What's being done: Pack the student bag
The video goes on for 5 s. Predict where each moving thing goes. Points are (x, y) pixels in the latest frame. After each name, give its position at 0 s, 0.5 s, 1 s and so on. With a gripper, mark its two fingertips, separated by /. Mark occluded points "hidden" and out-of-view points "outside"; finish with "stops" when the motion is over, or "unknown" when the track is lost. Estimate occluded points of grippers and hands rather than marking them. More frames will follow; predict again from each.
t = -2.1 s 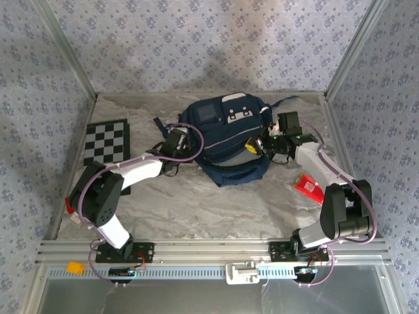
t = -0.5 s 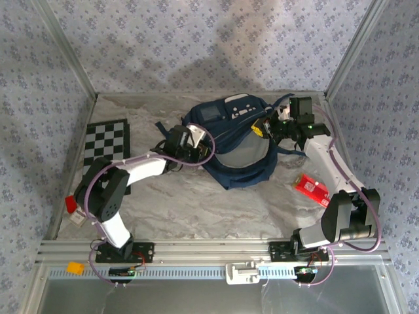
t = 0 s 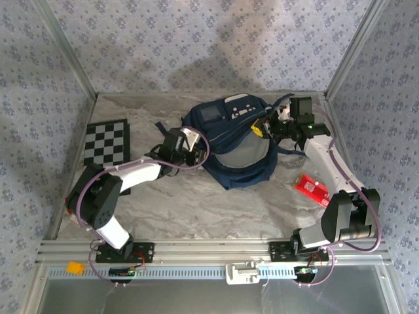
robot's left gripper: (196, 150)/(203, 153) (213, 148)/(220, 151) (217, 148)/(222, 150) (202, 148)/(210, 152) (211, 157)/(218, 162) (218, 151)/(221, 154) (219, 150)/(219, 150) (216, 155)/(217, 156) (221, 149)/(225, 152) (217, 146)/(217, 146) (200, 141)/(203, 142)
robot's right gripper: (253, 127)/(253, 127) (243, 128)/(248, 137) (231, 144)/(237, 151) (234, 145)/(235, 146) (239, 140)/(239, 141) (240, 140)/(240, 141) (239, 140)/(240, 141) (239, 139)/(240, 140) (239, 139)/(240, 140) (237, 140)/(237, 141) (232, 142)/(232, 143)

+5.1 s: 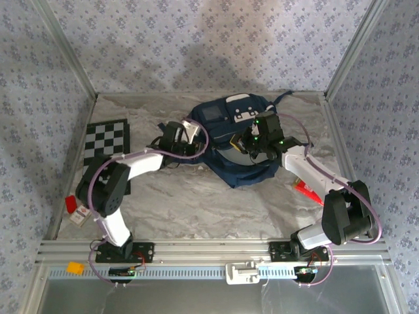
flat red box: (314, 190) (314, 190) hidden hidden (314, 190) (314, 190) (308, 189) (293, 188) (282, 190) (279, 191) (277, 192)
robot's left gripper: (199, 145)/(204, 146) (211, 151)/(218, 155) (198, 140)/(205, 142) (182, 147)/(191, 148) (198, 161)/(210, 161) (228, 164)/(241, 164) (233, 163)/(246, 163) (230, 167)/(243, 167) (241, 182)/(254, 180) (244, 188)/(256, 184) (258, 189)/(264, 187)
robot's right gripper: (232, 142)/(232, 143) (232, 142)/(232, 142) (227, 142)/(228, 142) (218, 151)/(225, 157) (264, 161)/(284, 174) (294, 166)/(312, 182) (301, 172)/(318, 189) (265, 172)/(283, 186) (286, 169)/(299, 182) (280, 183)/(294, 196) (278, 195)/(289, 206)

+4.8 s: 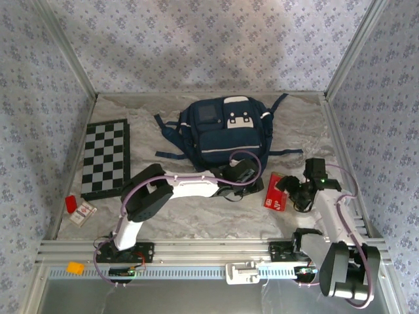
navy blue backpack: (226, 137) (226, 137) (226, 137) (226, 137) (226, 138) (227, 140) (227, 138) (226, 135) (222, 140) (217, 147) (212, 152)
flat red box: (277, 192) (275, 190) (272, 187) (273, 185) (279, 176) (283, 167) (282, 167) (280, 164) (262, 156) (241, 146) (225, 138)
robot's left gripper: (252, 188)/(260, 186) (261, 192)/(265, 191) (261, 192)/(263, 191) (261, 191)/(262, 191) (242, 170)/(250, 169) (221, 158)/(229, 170) (225, 153)/(229, 161) (229, 147)/(230, 149) (229, 131)/(230, 131) (217, 134)/(218, 134) (215, 135)/(216, 135)
robot's right gripper: (279, 189)/(291, 201) (275, 194)/(283, 203) (269, 191)/(275, 198) (270, 194)/(272, 196) (282, 182)/(282, 182) (283, 178)/(283, 178) (283, 176)/(283, 176) (283, 174)/(283, 174) (256, 164)/(256, 164) (233, 148)/(233, 148) (237, 148)/(245, 152)

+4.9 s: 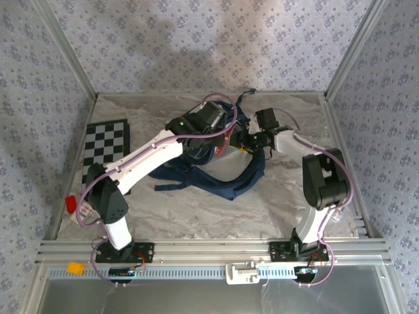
navy blue backpack: (213, 152) (211, 151) (209, 150) (209, 149) (209, 149) (211, 148) (213, 146) stops
robot's left gripper: (214, 134)/(216, 134) (204, 151)/(216, 150) (183, 157)/(189, 152) (184, 162)/(189, 156) (182, 168)/(187, 161) (189, 161)/(189, 161) (193, 156)/(193, 156) (202, 158)/(202, 158) stops
robot's right gripper: (230, 144)/(238, 148) (250, 152)/(260, 158) (232, 167)/(244, 173) (233, 168)/(244, 174) (235, 168)/(247, 174) (237, 166)/(249, 171) (222, 167)/(235, 172) (235, 145)/(248, 150) (226, 159)/(241, 160) (212, 167)/(221, 168) (215, 165)/(222, 167)

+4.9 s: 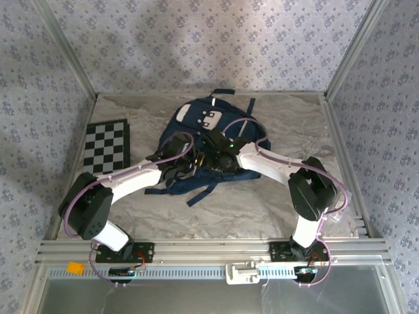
robot's right gripper: (214, 165)/(221, 167) (217, 165)/(221, 166) (216, 165)/(220, 166) (232, 171)/(235, 172) (217, 171)/(225, 171) (207, 162)/(216, 165) (213, 166)/(222, 169) (215, 167)/(220, 169) (210, 170)/(217, 172) (212, 171)/(216, 172) (219, 172)/(220, 172)

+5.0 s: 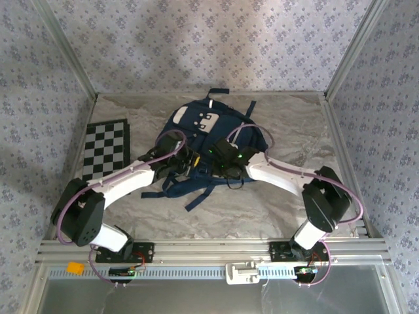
navy blue backpack: (209, 145) (212, 139) (216, 140) (218, 142) (216, 142) (212, 142) (217, 141) (217, 141) (215, 142) (209, 144) (204, 145)
robot's left gripper: (197, 158)/(197, 158) (189, 137)/(189, 137) (186, 154)/(190, 146) (199, 169)/(202, 163) (199, 165)/(199, 165) (177, 141)/(177, 141) (180, 150)/(185, 142) (192, 168)/(196, 160) (196, 159)/(196, 159) (178, 154)/(178, 154) (171, 158)/(177, 150)
robot's right gripper: (220, 172)/(221, 172) (226, 168)/(226, 168) (212, 174)/(213, 174) (213, 176)/(213, 176) (219, 176)/(219, 176) (225, 169)/(225, 169) (206, 170)/(206, 170) (206, 171)/(206, 171) (210, 172)/(210, 172) (238, 161)/(238, 161) (229, 157)/(236, 157)

